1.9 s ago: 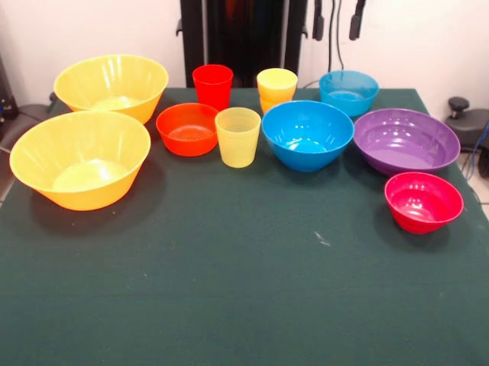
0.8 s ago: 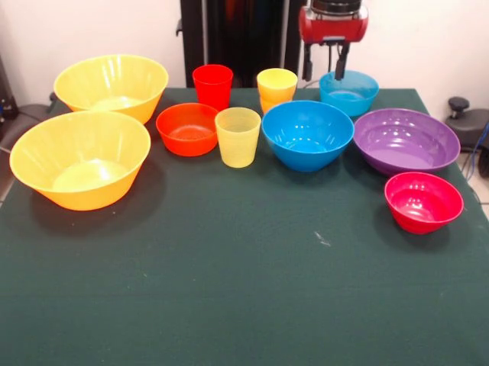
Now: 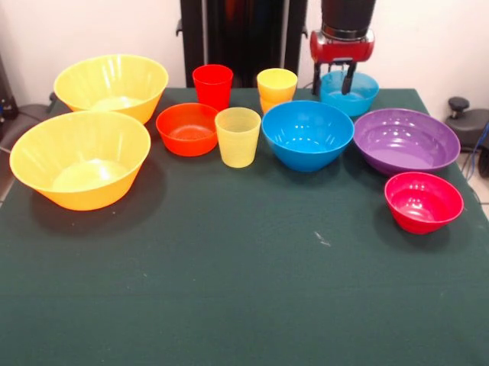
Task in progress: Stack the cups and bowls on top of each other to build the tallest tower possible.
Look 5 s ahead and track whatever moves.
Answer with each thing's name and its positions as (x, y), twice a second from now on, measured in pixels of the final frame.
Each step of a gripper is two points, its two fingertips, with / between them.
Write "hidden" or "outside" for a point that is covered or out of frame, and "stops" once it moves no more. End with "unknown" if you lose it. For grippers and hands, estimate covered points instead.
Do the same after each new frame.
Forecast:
robot gripper: (316, 95)/(345, 93) (315, 105)/(344, 104) (318, 115)/(347, 114) (330, 111)/(359, 110) (340, 98)/(370, 97) (345, 101)/(377, 100) (355, 118)/(390, 116) (351, 120)/(387, 119) (343, 122)/(380, 122) (333, 120)/(369, 120) (329, 111)/(363, 109)

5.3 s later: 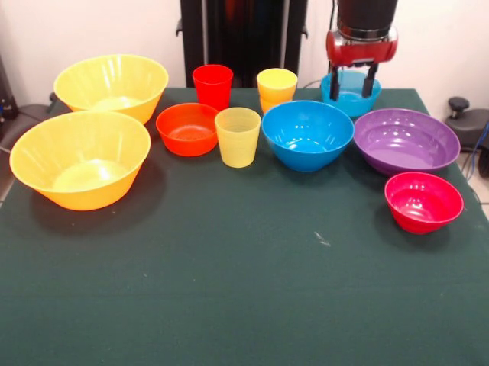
robot gripper: (334, 99)/(366, 96) (337, 91)/(367, 86) (336, 93)/(365, 88) (337, 97)/(366, 92) (338, 105)/(367, 100) (329, 106)/(359, 102) (326, 106)/(357, 103) (327, 110)/(358, 106) (328, 119)/(357, 115) (320, 127)/(349, 122) (315, 126)/(342, 122)

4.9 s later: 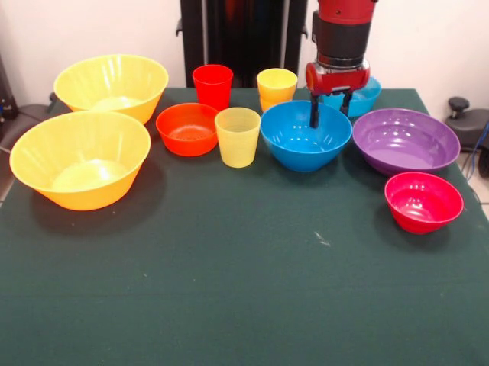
opaque blue bowl: (306, 134) (307, 130) (304, 130) (303, 130) (300, 136) (309, 169) (307, 195) (282, 195) (247, 168) (227, 159) (222, 168)
robot gripper: (314, 127)/(342, 122) (321, 123)/(340, 119) (327, 124)/(341, 120) (334, 124)/(346, 120) (335, 128)/(346, 128) (347, 166)/(360, 166) (348, 193)/(362, 191) (325, 193)/(339, 194) (290, 167)/(304, 170) (268, 158)/(282, 163) (261, 167)/(275, 171)

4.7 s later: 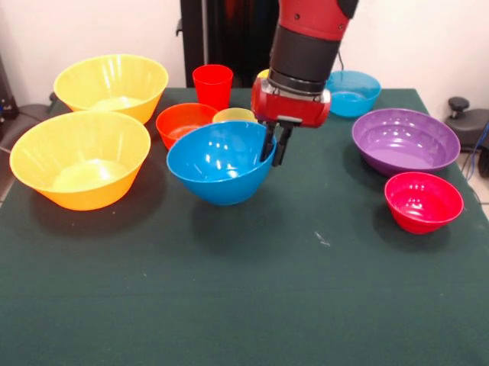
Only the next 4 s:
opaque blue bowl: (222, 162) (221, 173) (218, 176) (217, 178) (227, 176) (244, 172) (248, 176) (245, 186) (236, 198)
robot gripper: (263, 160)/(277, 165) (260, 171)/(273, 174) (257, 176)/(271, 179) (256, 179)/(270, 181) (267, 176)/(279, 178) (283, 172)/(295, 175) (287, 180)/(300, 183) (285, 192)/(298, 195) (278, 204)/(291, 207)

